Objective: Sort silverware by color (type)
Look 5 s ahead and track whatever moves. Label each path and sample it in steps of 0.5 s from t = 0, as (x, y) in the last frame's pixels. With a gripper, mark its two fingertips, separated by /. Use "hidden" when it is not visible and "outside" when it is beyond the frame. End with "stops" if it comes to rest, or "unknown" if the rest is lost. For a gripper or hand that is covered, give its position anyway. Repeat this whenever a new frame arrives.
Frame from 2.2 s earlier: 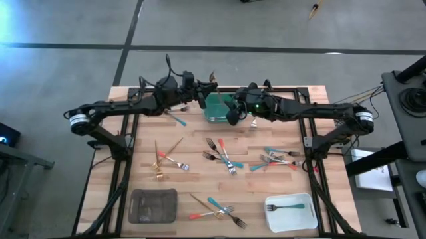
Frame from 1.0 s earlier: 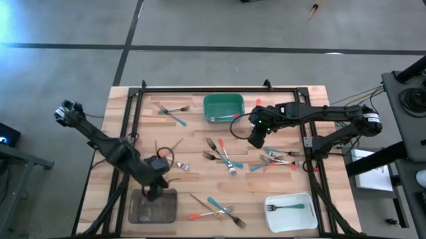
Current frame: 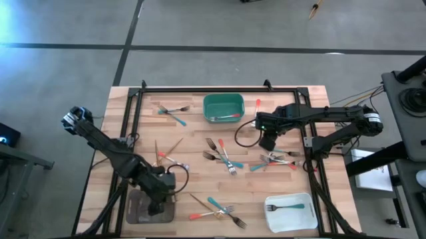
red-handled fork: (256, 114) (256, 114) (256, 114) (256, 114) (256, 114) (256, 114) (256, 114) (256, 113) (254, 111) (246, 103) (237, 94)
robot's left gripper: (169, 196)/(169, 201) (170, 168)/(171, 173) (159, 131)/(161, 136) (140, 96)/(144, 100) (139, 72)/(143, 76) (140, 68)/(143, 72) (137, 68)/(141, 71) (138, 67)/(141, 71) (138, 67)/(141, 70) (138, 67)/(141, 70) (150, 74)/(152, 77)
robot's right gripper: (266, 134)/(268, 129) (259, 124)/(263, 121) (249, 118)/(253, 117) (253, 119)/(258, 119) (251, 117)/(255, 117) (251, 116)/(255, 116) (253, 116)/(257, 116) (256, 118)/(261, 118) (256, 117)/(257, 117) (252, 113)/(253, 113) (246, 100)/(247, 100)

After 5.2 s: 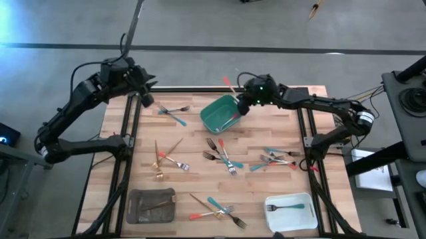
red-handled fork: (233, 91) (222, 106) (218, 102) (219, 114) (220, 118) stops
robot's left gripper: (156, 78)/(158, 82) (165, 81)/(167, 84) (165, 82)/(166, 85) (162, 92)/(163, 95) (164, 116)/(164, 119) (174, 118)/(174, 121) (173, 115)/(172, 118) (173, 115)/(173, 118) (174, 114)/(173, 117) (172, 114)/(172, 117) (170, 118)/(170, 120)
robot's right gripper: (236, 96)/(236, 96) (225, 107)/(225, 106) (221, 104)/(221, 103) (221, 106)/(222, 102) (234, 98)/(236, 95) (247, 108)/(250, 104) (250, 114)/(251, 111) stops

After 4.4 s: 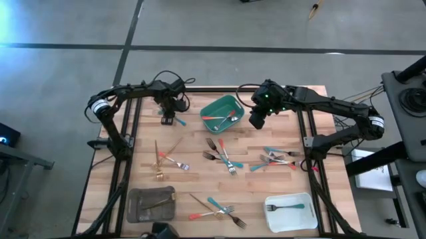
teal-handled fork: (173, 116) (172, 117) (172, 117) (181, 116) (202, 112) (212, 106) (216, 104) (217, 104) (223, 108) (233, 115) (244, 122)
robot's left gripper: (173, 113)/(173, 116) (171, 118)/(170, 120) (171, 120)/(171, 120) (180, 118)/(180, 118) (204, 116)/(204, 116) (211, 105)/(211, 105) (216, 106)/(216, 106) (217, 107)/(217, 107) (217, 108)/(217, 108) (217, 108)/(217, 108) (218, 114)/(219, 116)
robot's right gripper: (250, 113)/(252, 110) (250, 113)/(251, 110) (250, 112)/(251, 110) (252, 114)/(253, 113) (238, 116)/(239, 115) (230, 98)/(234, 96) (220, 95)/(224, 94) (218, 91)/(221, 91) (217, 92)/(220, 92) (218, 92)/(218, 92) (226, 101)/(226, 101)

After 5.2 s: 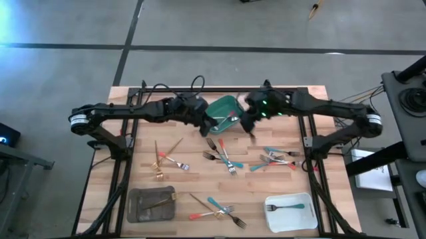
teal-handled fork: (248, 125) (283, 174) (287, 201) (288, 210) (287, 213) stops
robot's left gripper: (216, 122)/(218, 124) (216, 123)/(217, 125) (213, 126)/(214, 128) (209, 130)/(210, 132) (205, 131)/(206, 133) (201, 127)/(202, 129) stops
robot's right gripper: (239, 117)/(239, 117) (265, 174)/(265, 174) (282, 206)/(282, 206) (279, 211)/(278, 208) (285, 180)/(286, 175) (282, 164)/(284, 160) (281, 166)/(281, 163) (284, 166)/(284, 163) (282, 167)/(281, 164) stops

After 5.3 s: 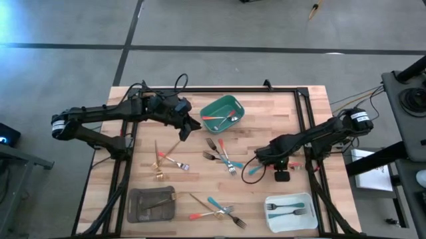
red-handled fork: (284, 167) (272, 161) (238, 125) (225, 119) stops
robot's left gripper: (200, 125)/(201, 127) (199, 125)/(200, 128) (199, 125)/(200, 128) (199, 126)/(200, 128) (192, 120)/(193, 122) (176, 112)/(178, 114) (174, 113)/(175, 115) (171, 107)/(173, 109) (173, 108)/(174, 110) (173, 110)/(173, 110) (171, 110)/(171, 110)
robot's right gripper: (278, 169)/(278, 168) (263, 161)/(263, 161) (228, 125)/(228, 125) (218, 117)/(217, 117) (219, 112)/(219, 108) (229, 107)/(229, 104) (234, 108)/(234, 105) stops

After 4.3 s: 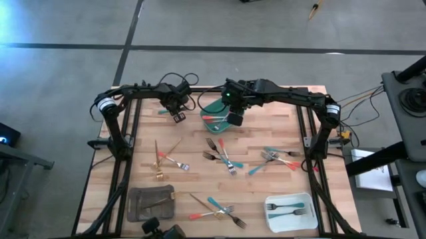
teal-handled fork: (173, 110) (172, 110) (175, 106) (185, 100) (194, 96) (196, 94) (199, 92) stops
robot's left gripper: (173, 109)/(174, 110) (170, 109)/(170, 110) (175, 111)/(175, 111) (186, 98)/(186, 98) (191, 97)/(191, 97) (196, 96)/(196, 96) (199, 94)/(199, 94) (204, 91)/(204, 91) (205, 90)/(205, 90) (205, 93)/(205, 93) (203, 90)/(203, 90)
robot's right gripper: (233, 107)/(233, 104) (233, 107)/(233, 104) (236, 109)/(237, 107) (224, 105)/(225, 103) (207, 97)/(209, 95) (203, 83)/(208, 80) (203, 81)/(209, 79) (204, 81)/(208, 79) (204, 80)/(209, 79) (208, 78)/(208, 78) (208, 78)/(208, 78)

